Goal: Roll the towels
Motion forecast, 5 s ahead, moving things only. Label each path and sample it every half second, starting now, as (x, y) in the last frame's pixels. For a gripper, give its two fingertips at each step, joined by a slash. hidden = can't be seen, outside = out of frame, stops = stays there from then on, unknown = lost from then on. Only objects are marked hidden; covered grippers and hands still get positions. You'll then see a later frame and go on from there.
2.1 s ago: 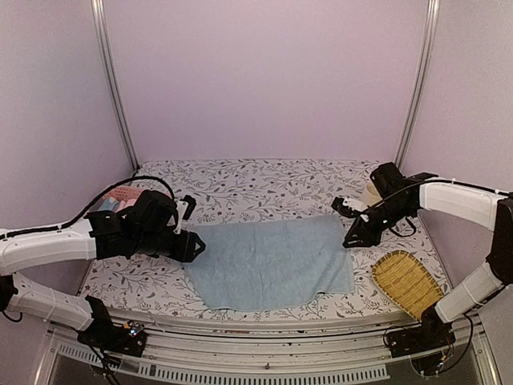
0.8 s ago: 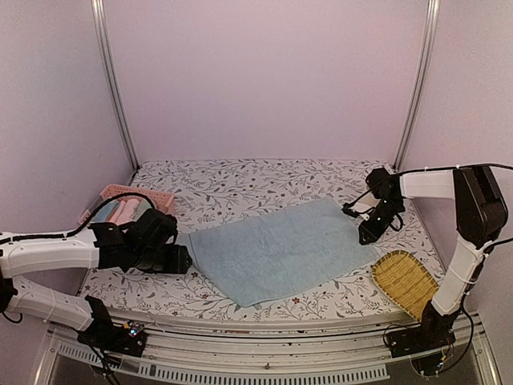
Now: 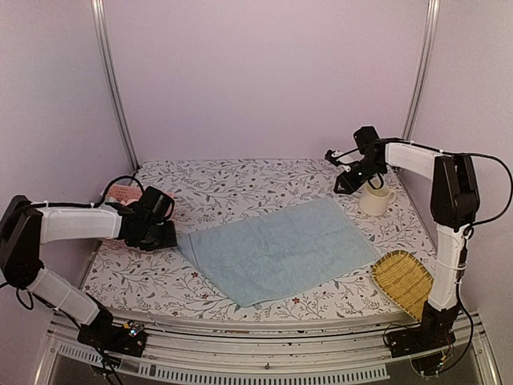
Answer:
light blue towel: (278, 252) (278, 252) (278, 252) (279, 250) (273, 221) (250, 193) (254, 209) (267, 231) (273, 241) stops
robot's left gripper: (160, 242)/(174, 239) (166, 243)/(179, 240) (168, 244)/(180, 242) (176, 242)/(177, 242) (172, 197)/(173, 197) (139, 152)/(139, 152) (177, 188)/(177, 188) (187, 198)/(200, 199) (185, 224)/(198, 225) (190, 261)/(190, 261) (187, 281)/(188, 281)
robot's right gripper: (336, 191)/(342, 186) (327, 204)/(334, 199) (325, 202)/(332, 198) (326, 196)/(327, 196) (338, 158)/(339, 158) (372, 121)/(373, 120) (365, 156)/(366, 155) (340, 171)/(348, 167) (351, 200)/(366, 183) (358, 229)/(361, 224) (366, 245)/(367, 244)

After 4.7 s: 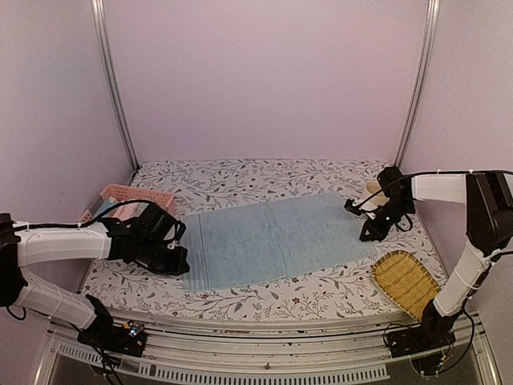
robot's left gripper: (189, 270)/(189, 270) (186, 285)/(186, 285) (178, 302)/(178, 302) (186, 280)/(186, 280) (184, 295)/(184, 295) (174, 304)/(174, 304) (192, 287)/(193, 287) (175, 304)/(176, 304) (176, 247)/(186, 243) (186, 229)/(196, 226) (186, 234)/(199, 231)
robot's right gripper: (362, 239)/(363, 237) (368, 247)/(369, 246) (373, 252)/(375, 250) (375, 246)/(376, 243) (374, 251)/(375, 249) (374, 252)/(376, 249) (373, 252)/(376, 249) (373, 253)/(375, 249) (362, 191)/(367, 187) (347, 181)/(352, 178) (341, 195)/(346, 193)

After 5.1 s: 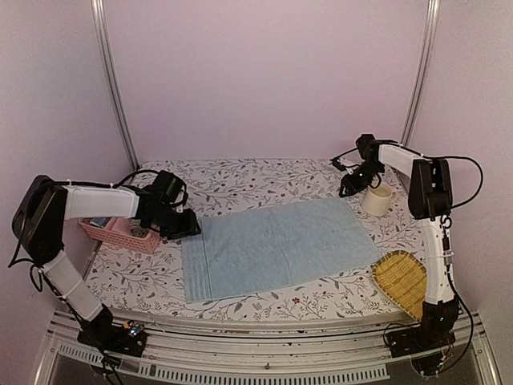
robot's left gripper: (187, 234)/(200, 231) (188, 231)/(200, 228) (188, 228)/(200, 226) (187, 232)/(199, 229) (183, 235)/(195, 232) (178, 227)/(190, 223) (180, 219)/(190, 217) (181, 222)/(190, 221) (186, 219)/(187, 219) (186, 207)/(187, 207) (186, 215)/(187, 215)
robot's right gripper: (341, 195)/(347, 193) (335, 196)/(341, 192) (333, 196)/(339, 192) (336, 197)/(342, 193) (337, 196)/(339, 195) (337, 196)/(339, 195) (336, 197)/(338, 196) (336, 197)/(338, 196) (337, 197)/(338, 196) (346, 179)/(346, 179) (349, 192)/(350, 191)

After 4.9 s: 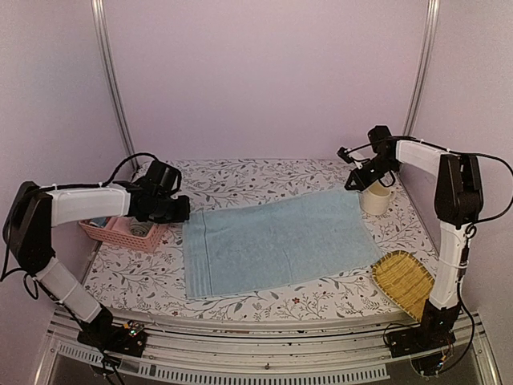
light blue towel: (280, 242) (280, 252) (281, 259) stops
robot's left gripper: (186, 214)/(187, 214) (189, 233)/(189, 233) (186, 245)/(187, 245) (185, 259)/(186, 258) (187, 256)/(188, 256) (187, 263)/(187, 263) (186, 273)/(186, 273) (182, 280)/(191, 279) (189, 224)/(198, 224) (208, 240)/(208, 240) (195, 258)/(195, 258)
robot's right gripper: (347, 187)/(348, 186) (355, 201)/(355, 200) (366, 218)/(367, 217) (367, 231)/(368, 231) (375, 229)/(375, 228) (375, 235)/(375, 234) (376, 247)/(376, 246) (375, 249)/(377, 243) (375, 179)/(381, 167) (355, 203)/(357, 200) (358, 227)/(360, 226)

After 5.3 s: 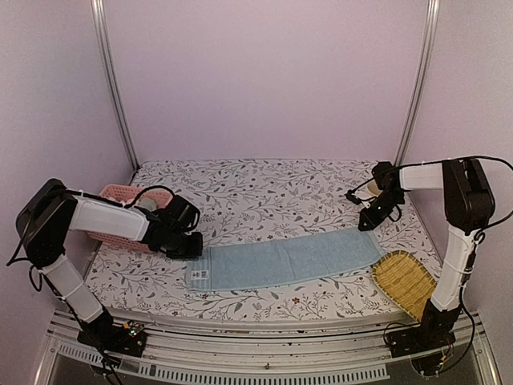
light blue towel: (283, 260) (269, 258) (264, 257) (264, 257) (264, 257) (264, 257) (264, 257) (266, 256) (278, 248) (286, 240) (282, 244)
robot's left gripper: (197, 254)/(197, 254) (174, 267)/(174, 267) (167, 265)/(167, 265) (181, 220)/(182, 220) (188, 230)/(201, 231) (189, 234)/(201, 235) (189, 233)/(202, 234) (185, 231)/(197, 231) (180, 237)/(193, 238) (182, 249)/(195, 250) (183, 253)/(195, 254)
robot's right gripper: (360, 229)/(362, 228) (341, 217)/(342, 216) (333, 214)/(337, 211) (344, 214)/(349, 211) (346, 222)/(351, 218) (346, 223)/(351, 220) (344, 228)/(350, 223) (348, 225)/(349, 224) (355, 200)/(355, 200) (363, 178)/(364, 178) (331, 198)/(332, 198)

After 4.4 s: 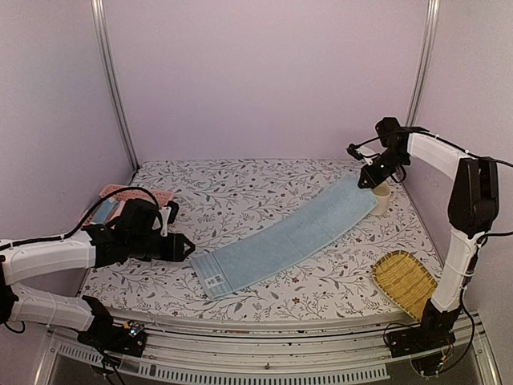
light blue towel: (287, 240) (282, 243) (277, 247) (272, 249) (267, 252) (265, 256) (264, 256) (263, 257) stops
robot's left gripper: (183, 247)/(195, 248) (183, 252)/(195, 253) (187, 258)/(198, 259) (196, 274)/(205, 274) (200, 276)/(207, 276) (199, 279)/(205, 279) (202, 280)/(208, 281) (206, 278)/(211, 279) (209, 277)/(214, 277) stops
robot's right gripper: (361, 185)/(361, 184) (339, 191)/(340, 191) (309, 212)/(310, 212) (278, 233)/(278, 233) (253, 239)/(254, 239) (241, 253)/(241, 253) (237, 251)/(238, 251) (234, 256)/(234, 256) (232, 260)/(233, 260) (228, 261)/(229, 261) (223, 261)/(228, 262)

